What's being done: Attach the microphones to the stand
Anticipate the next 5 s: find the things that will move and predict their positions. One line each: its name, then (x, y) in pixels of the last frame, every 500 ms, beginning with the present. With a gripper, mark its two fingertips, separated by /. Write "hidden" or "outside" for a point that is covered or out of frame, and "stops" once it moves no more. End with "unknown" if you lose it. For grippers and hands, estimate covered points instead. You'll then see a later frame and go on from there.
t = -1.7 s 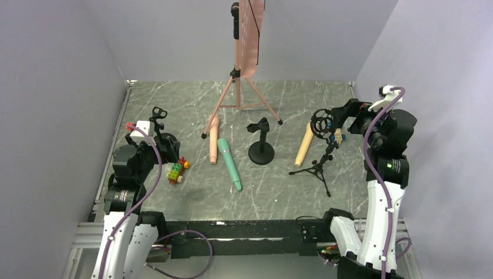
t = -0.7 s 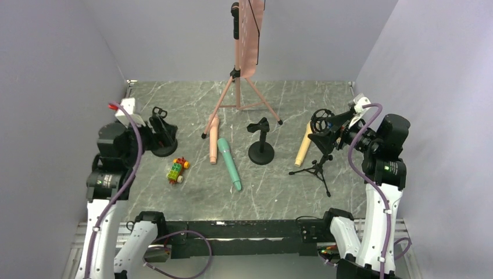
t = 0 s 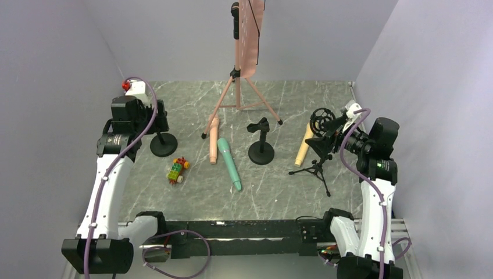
black round-base stand with ring clip: (162, 135) (162, 135) (162, 135) (162, 135) (168, 126) (181, 129) (195, 152) (208, 176) (212, 182) stops
robot's left gripper: (141, 121)/(165, 119) (145, 118)/(159, 116) (149, 121)/(158, 120) (153, 122)/(159, 122) (151, 111)/(157, 111) (179, 118)/(185, 121) (205, 161)/(209, 165) (213, 165)/(216, 170) (204, 153)/(217, 172) (181, 139)/(201, 158) (172, 145)/(194, 158)
robot's right gripper: (306, 139)/(322, 124) (304, 143)/(318, 125) (304, 143)/(318, 125) (304, 144)/(318, 126) (304, 144)/(318, 126) (304, 144)/(318, 126) (304, 144)/(317, 126) (304, 144)/(317, 125) (303, 144)/(317, 125) (307, 145)/(319, 125) (285, 153)/(290, 129)

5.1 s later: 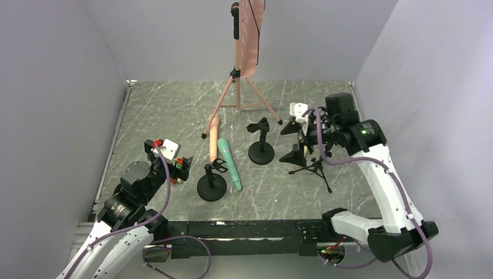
green microphone: (229, 163) (229, 163) (229, 163) (231, 163) (239, 163) (248, 168) (270, 173) (275, 177) stops
robot's left gripper: (169, 144)/(192, 156) (159, 143)/(184, 152) stops
robot's right gripper: (279, 159)/(280, 134) (240, 190)/(244, 169) (231, 178)/(245, 163) (228, 179)/(243, 167) (237, 172)/(241, 168) (253, 177)/(258, 172) (279, 182)/(281, 175) (283, 188)/(286, 176) (268, 182)/(272, 169) (263, 180)/(266, 171) (267, 183)/(268, 176)

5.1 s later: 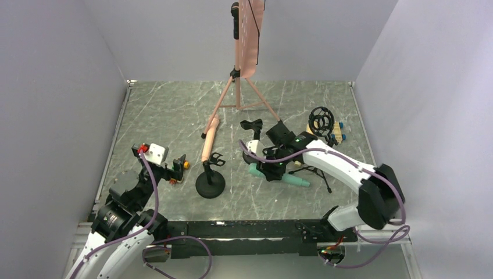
green microphone: (278, 176) (256, 139) (219, 138) (215, 146) (212, 150) (212, 151) (211, 151) (194, 146) (174, 152) (169, 158) (176, 156)
robot's left gripper: (160, 144)/(185, 154) (169, 150)/(191, 162) (187, 157)/(205, 171) (177, 150)/(194, 165) (187, 131)/(202, 147) (194, 128)/(207, 143) (204, 133)/(210, 142) (187, 131)/(195, 140) (165, 135)/(176, 145) (159, 143)/(170, 153) (162, 144)/(173, 154)
robot's right gripper: (268, 180)/(269, 172) (246, 144)/(247, 134) (201, 143)/(201, 133) (202, 150)/(202, 140) (206, 157)/(205, 147) (206, 159)/(204, 149) (206, 158)/(204, 148) (213, 158)/(209, 133) (234, 154)/(231, 144) (222, 157)/(222, 157) (219, 159)/(219, 159)

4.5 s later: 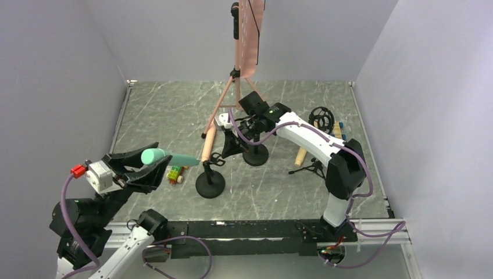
green microphone: (169, 158) (176, 156) (183, 154) (190, 153) (192, 152) (195, 151) (198, 149) (199, 149) (201, 148) (204, 151) (205, 152)
robot's left gripper: (159, 143)/(170, 153) (162, 144)/(173, 154) (170, 141)/(180, 150) (181, 136)/(191, 146) (186, 133)/(195, 142) (189, 136)/(199, 145) (193, 134)/(202, 143) (194, 133)/(203, 142) (195, 132)/(204, 141) (201, 139)/(210, 147) (201, 140)/(210, 148)
robot's right gripper: (222, 157)/(222, 157) (219, 159)/(219, 159) (218, 162)/(217, 159) (219, 163)/(216, 158) (219, 163)/(216, 158) (220, 164)/(216, 158) (221, 164)/(217, 157) (222, 164)/(218, 155) (222, 164)/(218, 155) (223, 166)/(218, 156) (229, 165)/(224, 153)

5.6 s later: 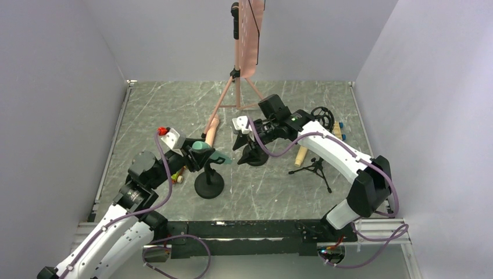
green microphone: (210, 153) (213, 150) (211, 151) (210, 153) (209, 154) (209, 154) (209, 154) (209, 153) (207, 151) (187, 126) (156, 99)
black round-base stand with ring clip: (210, 180) (210, 180) (210, 180) (210, 180) (210, 180) (210, 180) (210, 180) (210, 180) (209, 178) (191, 154) (164, 131)
robot's left gripper: (206, 141)/(214, 148) (209, 138)/(217, 145) (206, 139)/(214, 146) (193, 144)/(212, 153) (188, 148)/(205, 166) (195, 160)/(210, 176) (202, 159)/(212, 169) (207, 160)/(211, 163) (205, 160)/(208, 163) (184, 133)/(189, 135) (155, 111)/(160, 111)
robot's right gripper: (238, 163)/(233, 150) (239, 163)/(234, 149) (239, 163)/(234, 149) (242, 162)/(237, 147) (266, 160)/(263, 137) (278, 166)/(276, 142) (278, 170)/(276, 147) stops

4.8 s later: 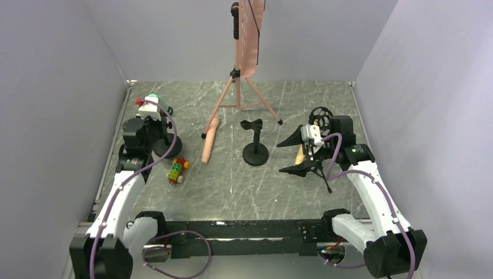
green microphone: (159, 104) (152, 92) (144, 80) (146, 83) stops
black round-base stand with ring clip: (166, 136) (160, 123) (156, 112) (159, 116) stops
robot's left gripper: (160, 117)/(165, 118) (150, 99)/(155, 99) (145, 91)/(150, 91) (144, 93)/(155, 93) (131, 96)/(155, 95) (127, 111)/(152, 107) (165, 136)/(184, 138) (188, 148)/(205, 152) (176, 149)/(196, 156) (172, 149)/(193, 155) (172, 149)/(193, 155)
robot's right gripper: (279, 169)/(277, 146) (279, 170)/(277, 146) (279, 169)/(276, 146) (279, 169)/(276, 146) (279, 168)/(277, 146) (282, 165)/(282, 142) (289, 165)/(286, 139) (288, 174)/(289, 149) (263, 153)/(267, 130) (254, 149)/(263, 131) (249, 140)/(255, 128)

